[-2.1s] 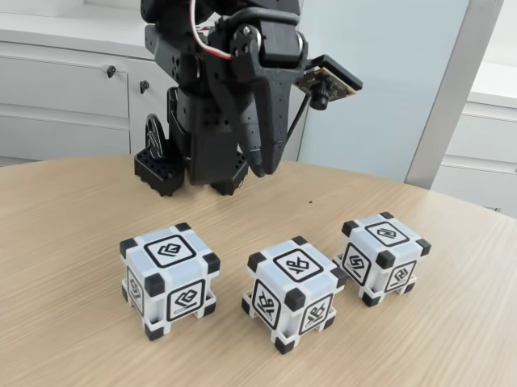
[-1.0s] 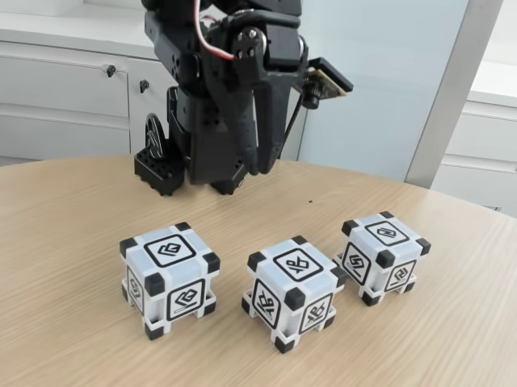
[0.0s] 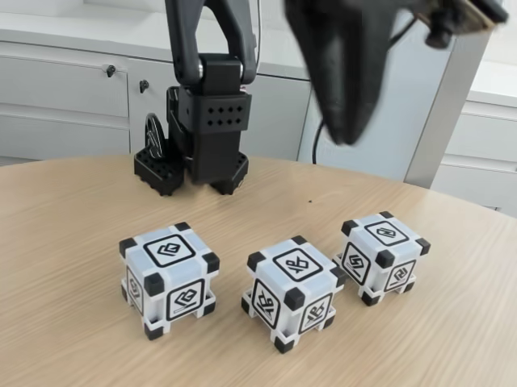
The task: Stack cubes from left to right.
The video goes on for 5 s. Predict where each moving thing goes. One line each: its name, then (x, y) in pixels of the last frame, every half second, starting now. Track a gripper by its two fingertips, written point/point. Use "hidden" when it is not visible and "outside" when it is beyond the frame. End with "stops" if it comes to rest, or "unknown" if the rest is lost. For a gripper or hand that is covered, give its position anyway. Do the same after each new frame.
white cube with S-like symbol: (383, 257) (383, 257) (383, 257) (383, 257) (383, 257) (397, 267) (415, 280) (424, 286) (426, 286) (428, 287) (431, 287)
black robot gripper: (338, 143)/(350, 143) (373, 163)/(384, 168) (381, 179)/(402, 195) (372, 192)/(411, 225) (363, 205)/(419, 254) (370, 221)/(434, 272) (382, 238)/(451, 286) (389, 246)/(462, 291) (393, 249)/(468, 290) (397, 253)/(474, 289) (400, 254)/(478, 285)

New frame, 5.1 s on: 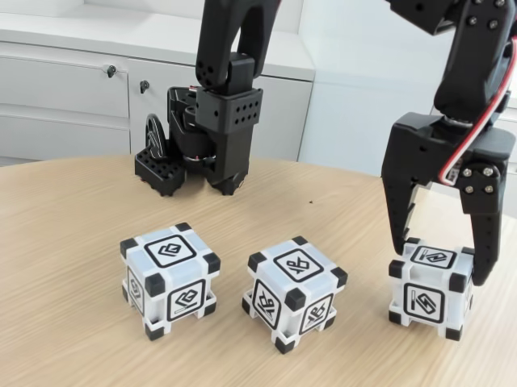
white cube with S-like symbol: (432, 287) (418, 240) (459, 143) (288, 119) (227, 162) (181, 182) (159, 191) (178, 197) (182, 202) (178, 201) (175, 199)
black robot gripper: (401, 255)/(478, 285) (385, 209)/(464, 232) (410, 131)/(515, 113) (280, 104)/(341, 110) (238, 148)/(270, 166) (202, 171)/(216, 192) (182, 180)/(194, 203) (190, 182)/(221, 206) (193, 187)/(222, 214) (191, 185)/(220, 212) (190, 184)/(216, 211)

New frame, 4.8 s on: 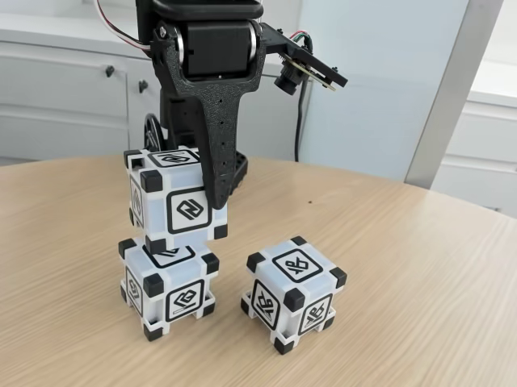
white cube with S-like symbol: (175, 198) (174, 200) (172, 203) (170, 205) (172, 205) (169, 204) (165, 203) (168, 211) stops
black robot gripper: (190, 183)/(218, 209) (191, 186)/(214, 213) (191, 189)/(210, 218) (192, 193)/(205, 223) (193, 193)/(207, 223) (192, 191)/(204, 221) (190, 190)/(201, 219) (191, 197)/(205, 228) (192, 198)/(207, 229) (192, 198)/(204, 230) (194, 202)/(212, 239)

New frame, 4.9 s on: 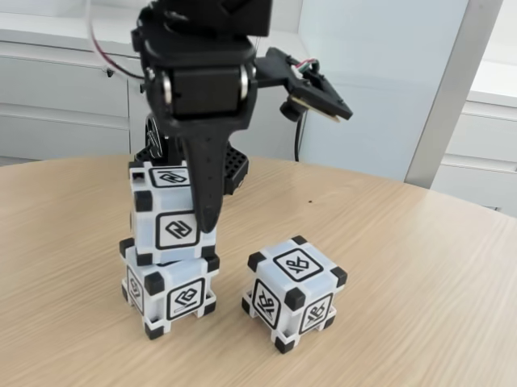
white cube with crossed-loop symbol: (294, 292) (294, 292) (294, 292) (294, 292) (294, 292) (294, 292) (294, 292) (294, 292) (294, 292) (292, 292) (244, 237)
black robot gripper: (195, 201)/(208, 232) (192, 206)/(229, 266) (200, 187)/(296, 187) (237, 165)/(398, 152) (257, 186)/(401, 230) (265, 230)/(374, 291) (263, 235)/(364, 307) (261, 239)/(353, 322) (262, 264)/(321, 334) (261, 268)/(311, 329) (226, 220)/(252, 265)

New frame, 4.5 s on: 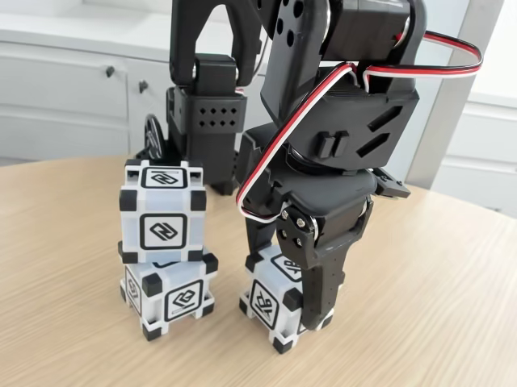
white cube with crossed-loop symbol: (292, 292) (244, 237) (197, 183) (149, 128) (151, 109) (155, 98) (120, 58) (124, 91) (135, 123) (142, 132) (145, 127)
black robot gripper: (261, 268)/(311, 329) (226, 220)/(252, 265) (192, 173)/(192, 201) (158, 125)/(132, 137) (160, 105)/(135, 114) (163, 96)/(138, 104) (133, 54)/(94, 49) (138, 87)/(103, 93) (146, 118)/(114, 131) (152, 127)/(122, 142) (154, 122)/(126, 135)

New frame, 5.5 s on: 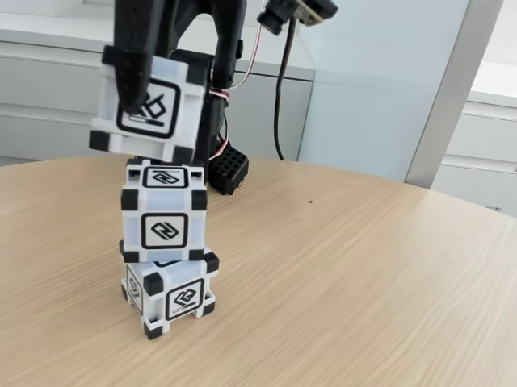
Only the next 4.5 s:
white cube with crossed-loop symbol: (149, 106) (157, 105) (163, 114) (167, 117) (162, 129) (156, 143) stops
black robot gripper: (158, 103)/(132, 114) (164, 102)/(141, 111) (169, 110)/(149, 122) (171, 113)/(153, 126) (181, 104)/(183, 97) (193, 91)/(220, 61) (258, 52)/(274, 35) (292, 110)/(306, 99) (284, 173)/(296, 168) (275, 206)/(285, 206)

